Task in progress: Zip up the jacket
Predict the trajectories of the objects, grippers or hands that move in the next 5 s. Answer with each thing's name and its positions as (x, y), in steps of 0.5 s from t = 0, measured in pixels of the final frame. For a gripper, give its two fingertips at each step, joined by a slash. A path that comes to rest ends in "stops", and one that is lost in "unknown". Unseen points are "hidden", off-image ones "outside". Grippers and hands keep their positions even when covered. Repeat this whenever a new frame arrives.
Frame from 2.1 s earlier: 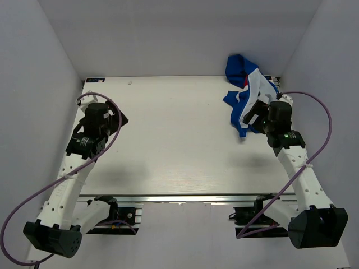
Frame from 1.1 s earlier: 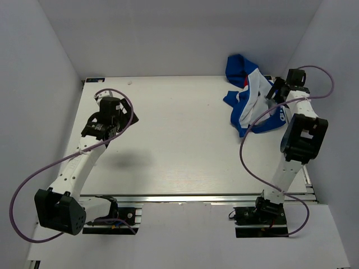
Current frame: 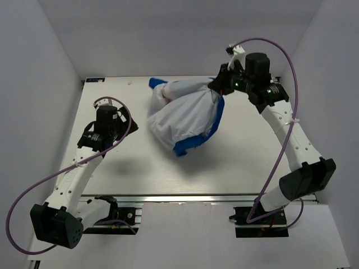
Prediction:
blue, white and red hooded jacket: (186, 114) (190, 146) (190, 146) (190, 145) (193, 123) (201, 98) (213, 130) (202, 124) (201, 124) (201, 124) (204, 116)
robot's left gripper: (119, 133)/(135, 124) (128, 151)/(144, 142) (141, 134)/(155, 126) (158, 122)/(161, 121) (170, 86)/(170, 86) (161, 73)/(161, 73) (174, 73)/(174, 73) (156, 77)/(172, 75) (150, 97)/(166, 93) (171, 136)/(183, 130) (176, 108)/(187, 102)
robot's right gripper: (209, 85)/(209, 85) (214, 123)/(229, 124) (210, 108)/(223, 103) (205, 114)/(211, 112) (220, 88)/(220, 88) (246, 74)/(246, 74) (237, 74)/(237, 74) (206, 94)/(220, 95) (214, 102)/(230, 102) (217, 131)/(233, 133) (210, 129)/(224, 131)

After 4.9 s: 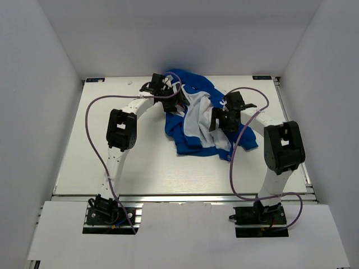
blue, white and red hooded jacket: (204, 116) (199, 113) (196, 112) (196, 113) (195, 114) (195, 115) stops
robot's left gripper: (176, 110)/(188, 104) (159, 99)/(173, 94) (122, 120)/(135, 110) (122, 125)/(136, 115) (124, 124)/(137, 114) (135, 128)/(148, 119) (169, 130)/(182, 125) (171, 135)/(183, 130) (170, 137)/(182, 132) (167, 135)/(180, 130) (163, 129)/(177, 125)
robot's right gripper: (210, 130)/(225, 132) (194, 124)/(209, 120) (169, 130)/(181, 125) (174, 132)/(174, 132) (192, 131)/(192, 131) (203, 143)/(214, 145) (219, 143)/(225, 144) (223, 144)/(223, 144) (213, 148)/(213, 148) (192, 150)/(201, 148) (203, 141)/(218, 138)

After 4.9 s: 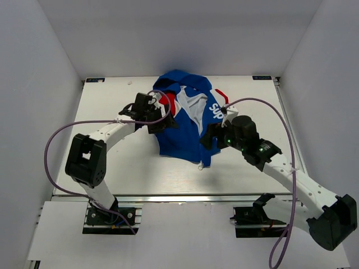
robot's left gripper: (164, 131)/(178, 127) (159, 131)/(174, 128) (158, 132)/(173, 128) (158, 132)/(173, 129) (162, 134)/(176, 132) (186, 149)/(202, 153) (185, 156)/(201, 159) stops
robot's right gripper: (200, 140)/(215, 136) (203, 158)/(216, 156) (201, 162)/(211, 160) (203, 162)/(206, 161) (206, 161)/(206, 161) (217, 151)/(217, 151) (218, 154)/(218, 154) stops

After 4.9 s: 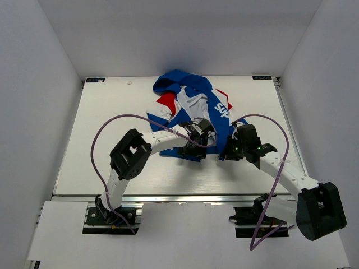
blue, white and red hooded jacket: (195, 117) (195, 117) (195, 117) (195, 118) (194, 122) (193, 124) stops
robot's left gripper: (184, 156)/(200, 158) (184, 156)/(198, 159) (191, 158)/(192, 158) (193, 158)/(193, 158) (195, 155)/(195, 155) (196, 153)/(196, 153) stops
robot's right gripper: (221, 155)/(221, 155) (221, 156)/(221, 156) (221, 156)/(221, 156) (219, 157)/(219, 157) (207, 156)/(207, 156) (202, 157)/(202, 157) stops

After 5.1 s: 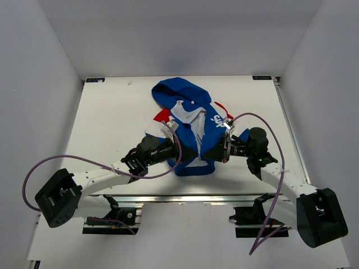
robot's left gripper: (197, 153)/(197, 153) (198, 153)/(198, 153) (198, 153)/(198, 153) (198, 151)/(198, 151) (198, 149)/(198, 149) (198, 148)/(198, 148) (198, 146)/(198, 146) (198, 146)/(198, 146) (198, 146)/(198, 146) (198, 148)/(198, 148) (198, 148)/(199, 149)
robot's right gripper: (201, 155)/(201, 155) (202, 154)/(202, 154) (202, 154)/(202, 154) (203, 151)/(203, 151) (203, 149)/(203, 149) (203, 149)/(203, 149) (201, 146)/(201, 146) (201, 144)/(201, 144) stops

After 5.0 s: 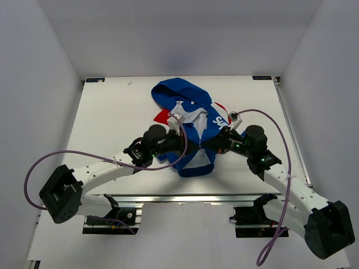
robot's left gripper: (199, 148)/(199, 148) (189, 162)/(199, 166) (183, 161)/(192, 162) (190, 161)/(197, 161) (196, 156)/(201, 156) (200, 156)/(200, 156) (199, 157)/(200, 157) (199, 157)/(199, 157) (199, 153)/(199, 153) (200, 154)/(200, 154) (198, 157)/(198, 157)
robot's right gripper: (202, 142)/(202, 142) (204, 141)/(204, 141) (203, 149)/(203, 149) (202, 154)/(202, 154) (202, 155)/(202, 155) (202, 155)/(202, 155) (202, 154)/(202, 154) (201, 153)/(201, 153) (200, 146)/(200, 146) (198, 149)/(202, 148) (201, 158)/(210, 155)

